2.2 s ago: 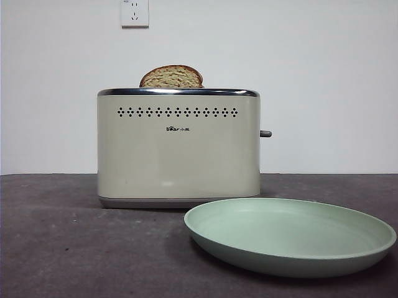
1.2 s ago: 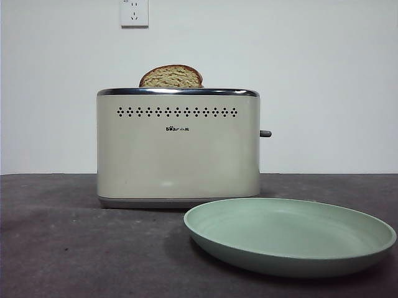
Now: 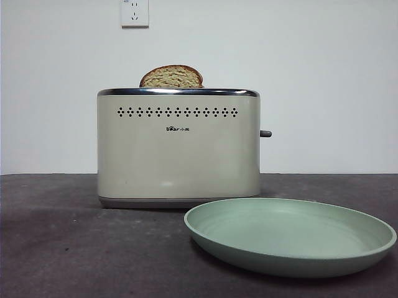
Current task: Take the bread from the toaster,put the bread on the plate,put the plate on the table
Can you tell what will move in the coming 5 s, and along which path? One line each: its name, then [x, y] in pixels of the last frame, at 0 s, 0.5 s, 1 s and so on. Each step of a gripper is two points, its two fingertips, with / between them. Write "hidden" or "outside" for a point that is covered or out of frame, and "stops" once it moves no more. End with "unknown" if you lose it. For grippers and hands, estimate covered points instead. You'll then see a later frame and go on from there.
slice of bread: [175, 110] [175, 110] [175, 110] [175, 110] [175, 110] [175, 110] [175, 111] [176, 112] [178, 51] [143, 12] hidden
left gripper: outside outside outside [90, 11]/[107, 0] [136, 40]/[157, 22] [158, 65]/[179, 55] [165, 71]/[178, 67] [169, 73]/[174, 73] [164, 9]/[167, 10] outside outside
right gripper: outside outside outside outside outside outside outside outside outside [386, 75]/[397, 91] [364, 124]/[391, 139]

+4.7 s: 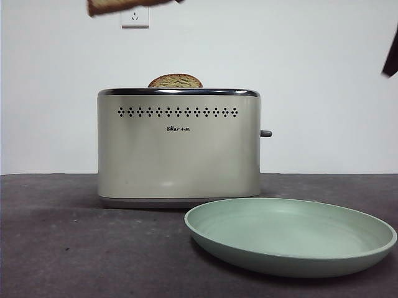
slice of bread: [127, 1] hidden [66, 3] [68, 7] [79, 5] [116, 27] [150, 90] [159, 123] [169, 152] [177, 229] [180, 242]
pale green plate: [290, 236] [290, 236] [288, 236] [282, 237] [249, 207] [182, 156] [153, 140] [156, 145] [166, 159] [175, 232] [178, 246]
left gripper: outside outside outside outside outside outside [148, 76]/[173, 64] [144, 81]/[168, 64] [127, 22]/[152, 11] outside outside
right gripper: [386, 75]/[397, 91] [351, 155]/[386, 169] [337, 201]/[363, 210] [335, 217]/[347, 221] [310, 189]/[316, 191] [263, 141]/[269, 144] [244, 126]/[250, 130] [245, 128]/[252, 132] [250, 137]/[257, 140] [253, 205]/[260, 207] [253, 192]/[275, 200]

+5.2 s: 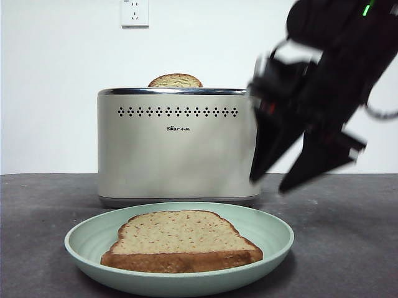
right gripper: [253, 182]/[281, 192] [287, 0]/[310, 11] outside outside outside outside outside outside outside outside outside

